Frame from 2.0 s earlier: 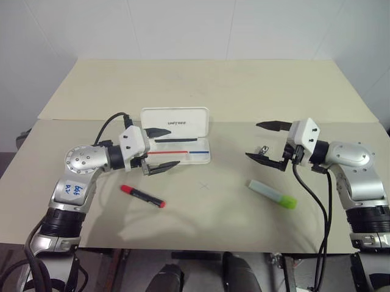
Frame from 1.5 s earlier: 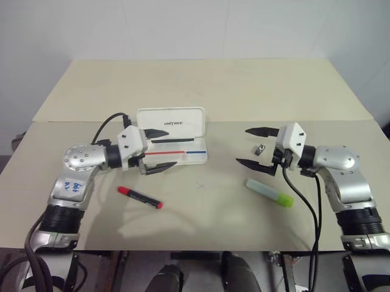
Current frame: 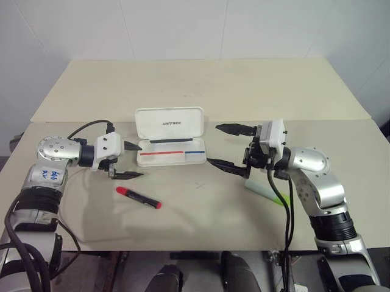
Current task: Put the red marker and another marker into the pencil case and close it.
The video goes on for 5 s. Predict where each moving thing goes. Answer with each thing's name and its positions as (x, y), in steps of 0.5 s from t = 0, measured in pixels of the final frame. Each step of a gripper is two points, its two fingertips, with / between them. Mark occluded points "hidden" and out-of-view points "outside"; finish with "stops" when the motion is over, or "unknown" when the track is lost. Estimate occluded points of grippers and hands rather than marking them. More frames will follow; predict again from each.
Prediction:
white pencil case: (171, 137) (171, 137) (171, 137) (170, 137) (168, 135) (181, 138) (204, 146) (200, 161) (201, 161) (201, 157) (200, 157)
left gripper: (143, 149)/(144, 175) (143, 155)/(143, 170) (152, 156)/(152, 171) (150, 157)/(151, 170) (150, 161)/(151, 166) (163, 164)/(164, 169) (182, 172)/(182, 176) (177, 187)/(178, 192) (179, 184)/(177, 194) (183, 172)/(179, 200) (169, 164)/(165, 195)
right gripper: (215, 127)/(207, 159) (216, 125)/(206, 158) (215, 124)/(205, 156) (216, 123)/(205, 155) (216, 121)/(206, 153) (221, 122)/(211, 155) (245, 130)/(235, 161) (246, 131)/(236, 163) (244, 130)/(234, 161) (239, 131)/(230, 163) (232, 134)/(227, 167)

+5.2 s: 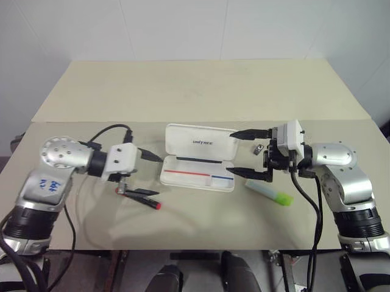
red and black marker: (138, 200) (141, 196) (140, 198) (137, 199) (144, 202) (159, 191) (175, 171) (186, 162) (192, 165) (193, 169) (194, 168)
left gripper: (163, 161)/(160, 193) (136, 179)/(128, 212) (136, 176)/(127, 205) (134, 188)/(128, 203) (138, 196)/(135, 204) (153, 186)/(150, 194) (169, 167)/(167, 175) (179, 156)/(178, 167) (184, 153)/(181, 170) (183, 148)/(178, 174) (172, 151)/(167, 179)
right gripper: (229, 135)/(225, 169) (221, 152)/(225, 188) (220, 149)/(222, 185) (221, 145)/(220, 181) (221, 144)/(220, 179) (221, 144)/(220, 179) (223, 144)/(221, 178) (223, 142)/(221, 177) (223, 141)/(220, 176) (225, 142)/(222, 177) (230, 146)/(227, 179)

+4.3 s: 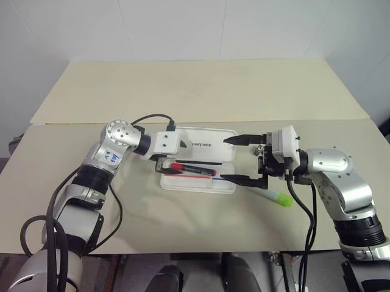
green highlighter: (269, 193) (270, 193) (270, 194) (270, 192) (270, 188) (270, 185) (268, 182) (266, 179) (238, 169) (215, 168) (198, 174)
left gripper: (187, 147)/(183, 172) (177, 150)/(171, 177) (166, 152)/(160, 182) (169, 158)/(163, 189) (174, 159)/(171, 192) (180, 161)/(178, 194) (176, 161)/(174, 195) (169, 162)/(168, 195) (165, 162)/(164, 195) (160, 164)/(158, 196) (154, 165)/(153, 197)
right gripper: (223, 141)/(220, 176) (228, 144)/(225, 178) (234, 148)/(231, 180) (247, 156)/(244, 183) (257, 166)/(254, 186) (267, 176)/(265, 190) (268, 176)/(265, 188) (266, 173)/(264, 186) (239, 163)/(236, 176) (216, 162)/(213, 175) (199, 168)/(196, 181)

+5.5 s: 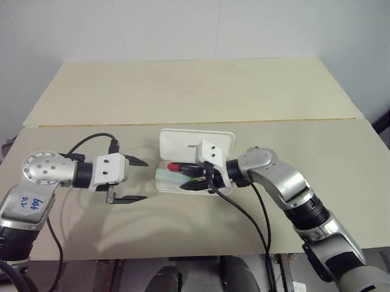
green highlighter: (180, 179) (180, 181) (180, 182) (180, 182) (180, 182) (179, 182) (178, 182) (177, 182) (178, 184) stops
right gripper: (182, 173)/(179, 187) (180, 174)/(179, 194) (177, 172)/(178, 201) (179, 167)/(177, 194) (177, 174)/(177, 180) (177, 170)/(177, 174) (176, 173)/(176, 177) (177, 176)/(177, 181) (177, 175)/(178, 179) (179, 177)/(179, 180) (180, 179)/(179, 182)

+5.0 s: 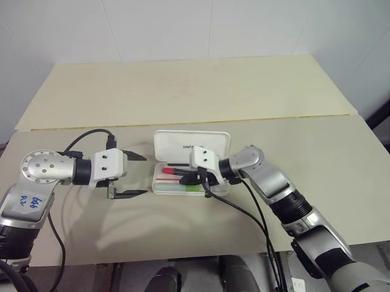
small metal pencil sharpener: (250, 150) hidden hidden (251, 150) (251, 150) (249, 149) (248, 150) (261, 152) (246, 156) (228, 170) (214, 177)
left gripper: (147, 159)/(148, 191) (147, 160)/(149, 192) (155, 159)/(156, 191) (166, 157)/(170, 188) (169, 154)/(174, 185) (170, 153)/(175, 184) (168, 151)/(174, 182) (166, 156)/(170, 186) stops
right gripper: (180, 179)/(179, 182) (177, 173)/(177, 176) (217, 161)/(218, 183) (239, 136)/(235, 159) (250, 134)/(243, 153) (249, 142)/(239, 159) (244, 147)/(239, 155) (256, 150)/(253, 159) (241, 153)/(241, 164) (222, 166)/(224, 179) (208, 173)/(209, 186)

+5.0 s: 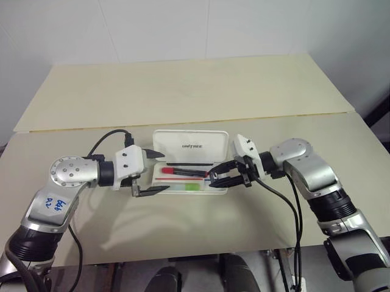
left gripper: (165, 156)/(170, 186) (169, 152)/(174, 182) (170, 150)/(175, 181) (170, 150)/(175, 181) (170, 150)/(175, 181) (170, 150)/(175, 181) (170, 150)/(175, 181) (169, 150)/(174, 181) (168, 150)/(174, 180) (168, 150)/(172, 181) (154, 143)/(161, 173)
right gripper: (208, 173)/(209, 186) (210, 178)/(211, 192) (208, 175)/(211, 198) (210, 175)/(212, 197) (218, 181)/(220, 192) (224, 186)/(224, 188) (219, 185)/(219, 187) (214, 184)/(214, 186) (208, 185)/(208, 187) (224, 172)/(225, 175) (236, 158)/(236, 160)

